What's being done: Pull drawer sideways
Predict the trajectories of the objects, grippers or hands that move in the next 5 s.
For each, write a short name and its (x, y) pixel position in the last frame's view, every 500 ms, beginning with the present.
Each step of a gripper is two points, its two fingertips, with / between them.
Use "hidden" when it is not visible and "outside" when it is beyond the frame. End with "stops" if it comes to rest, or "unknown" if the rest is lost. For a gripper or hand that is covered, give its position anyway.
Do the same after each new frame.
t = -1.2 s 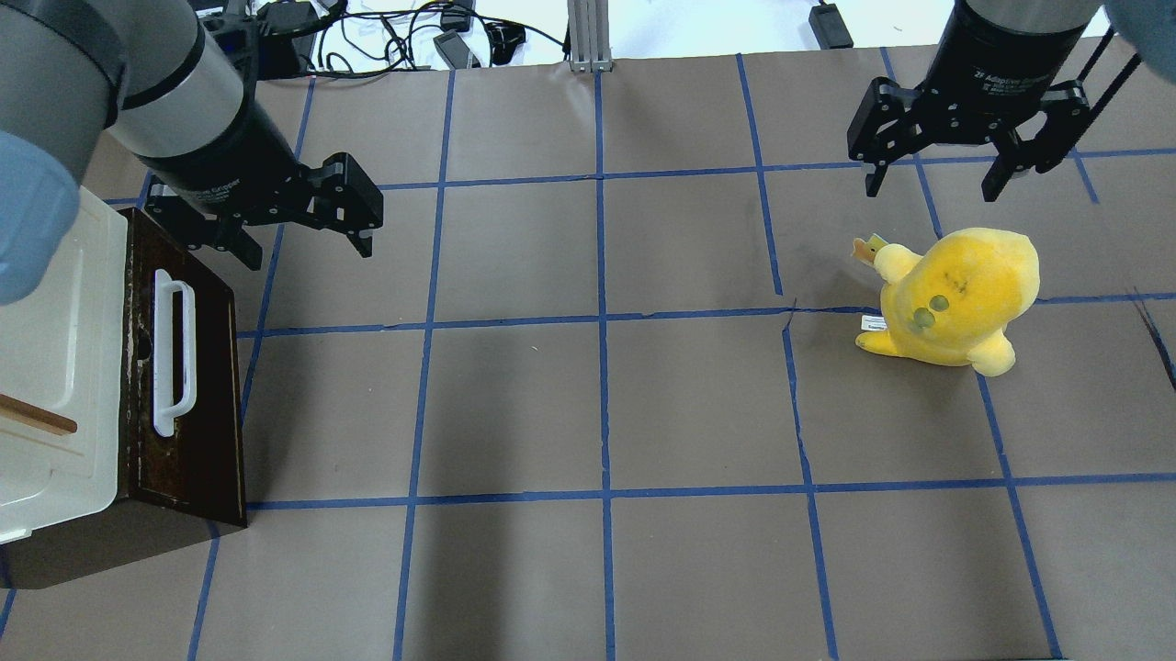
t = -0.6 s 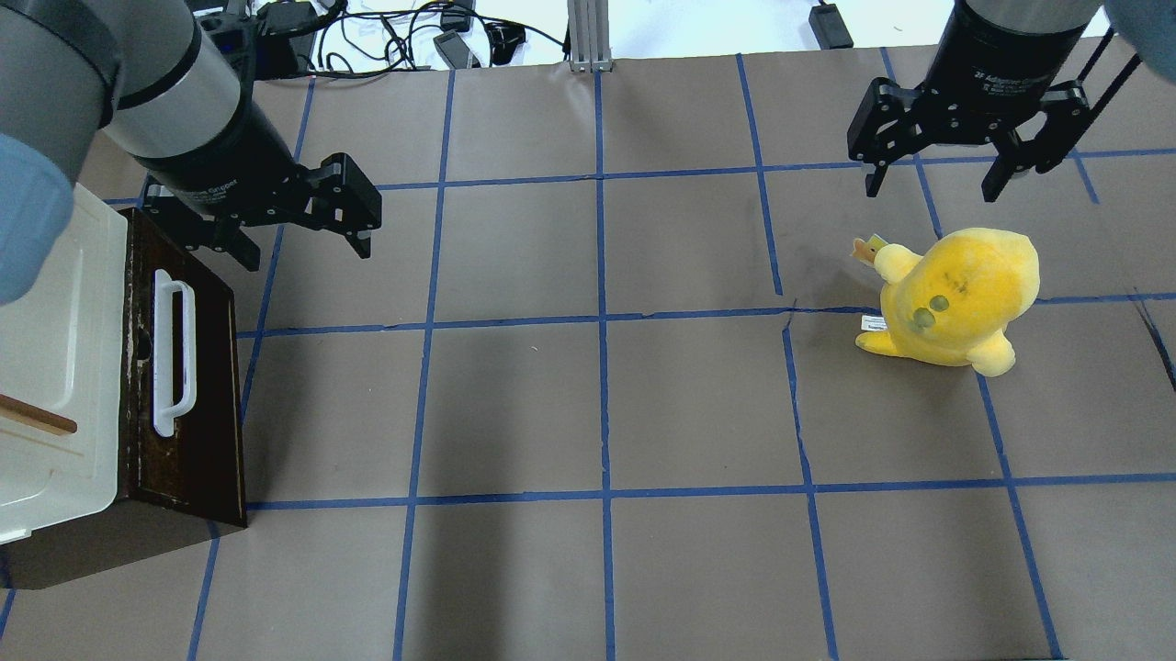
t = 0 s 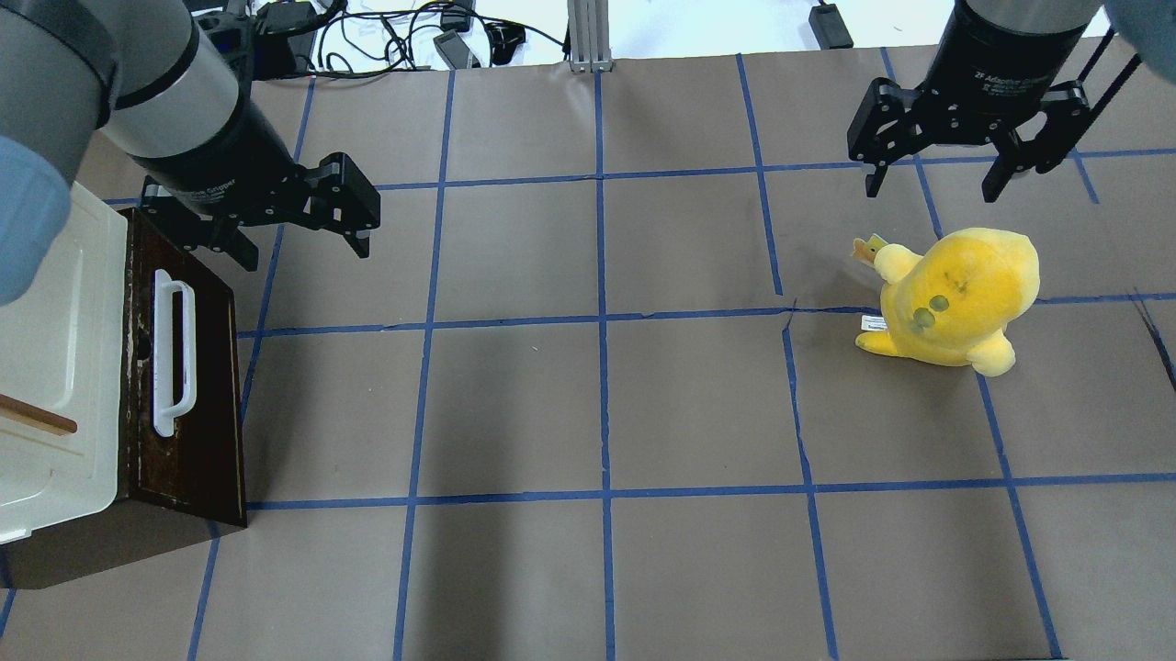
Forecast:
robot's left gripper: (262, 262)/(363, 248) (261, 263)/(362, 249) (261, 262)/(362, 248) (262, 262)/(363, 248) (286, 274)/(380, 259) (325, 297)/(412, 288) (304, 303)/(385, 314) (239, 304)/(311, 338) (191, 305)/(254, 348) (164, 322)/(224, 364) (164, 338)/(190, 358)

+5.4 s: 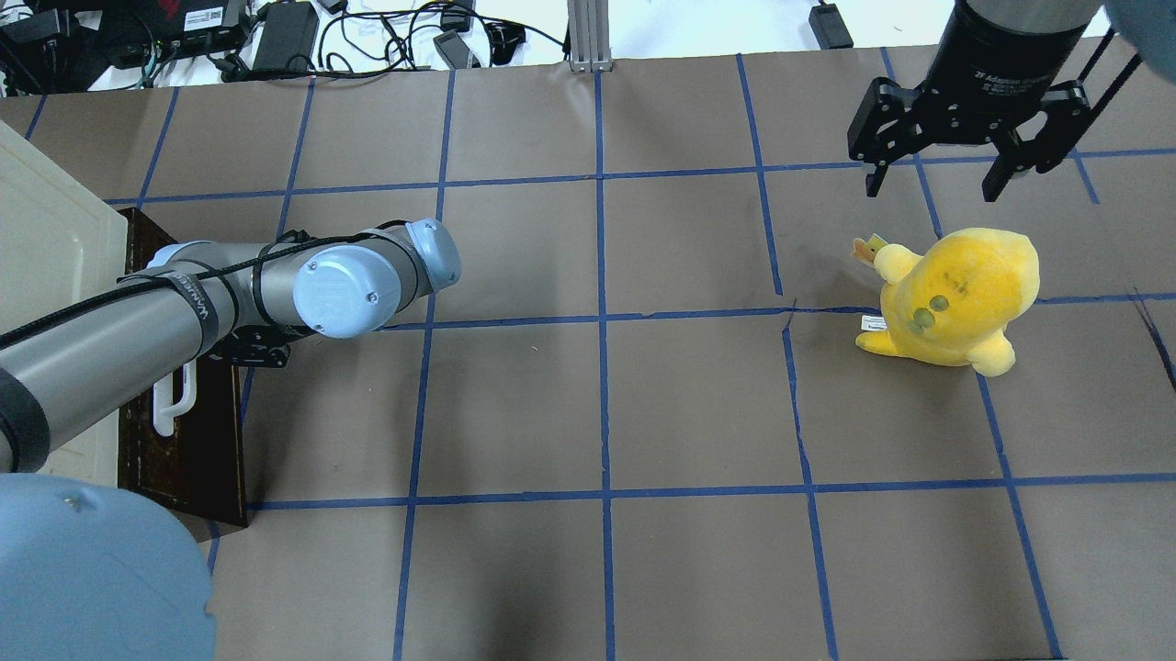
brown wooden drawer with white handle: (114, 356) (118, 356) (121, 356) (130, 356) (145, 355) (160, 354) (168, 354) (174, 354) (181, 354) (191, 353) (201, 353)
robot's left gripper: (168, 342)/(186, 356) (168, 339)/(184, 353) (172, 335)/(187, 349) (187, 331)/(202, 345) (204, 327)/(219, 341) (220, 323)/(233, 338) (229, 322)/(242, 336) (232, 320)/(246, 335) (238, 320)/(251, 334) (247, 315)/(260, 330) (264, 309)/(276, 324)

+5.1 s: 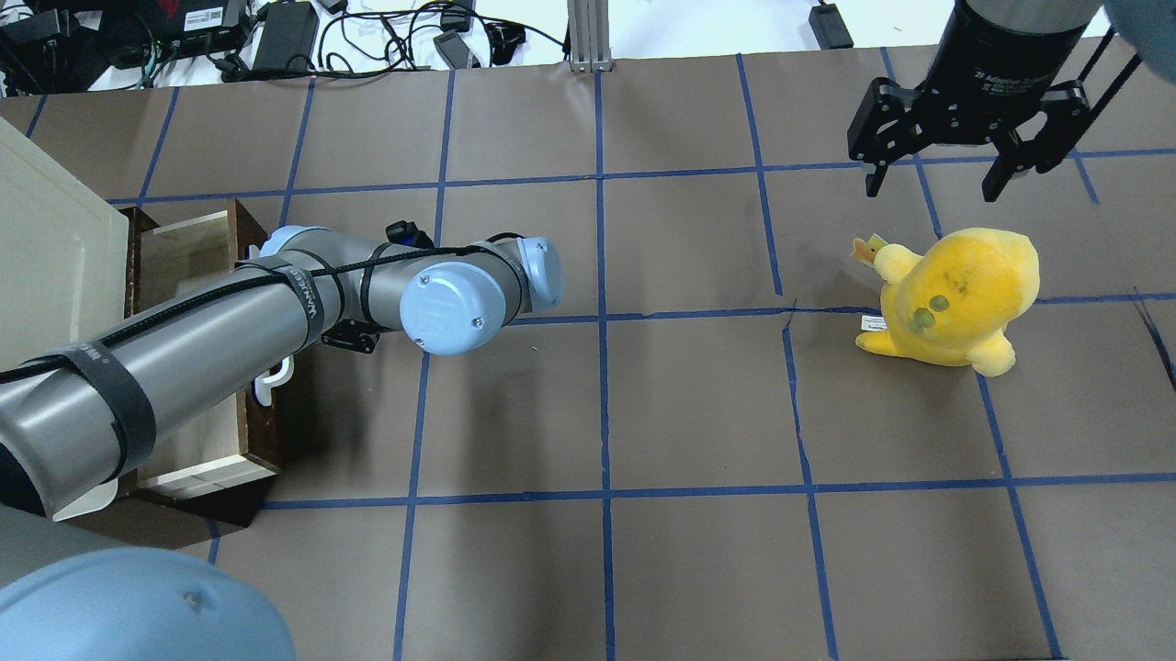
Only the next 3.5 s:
robot's left gripper: (267, 309)/(280, 323) (272, 306)/(286, 322) (280, 285)/(327, 335) (320, 275)/(393, 314) (322, 279)/(421, 289) (305, 280)/(409, 272) (273, 255)/(373, 248) (270, 247)/(369, 241)

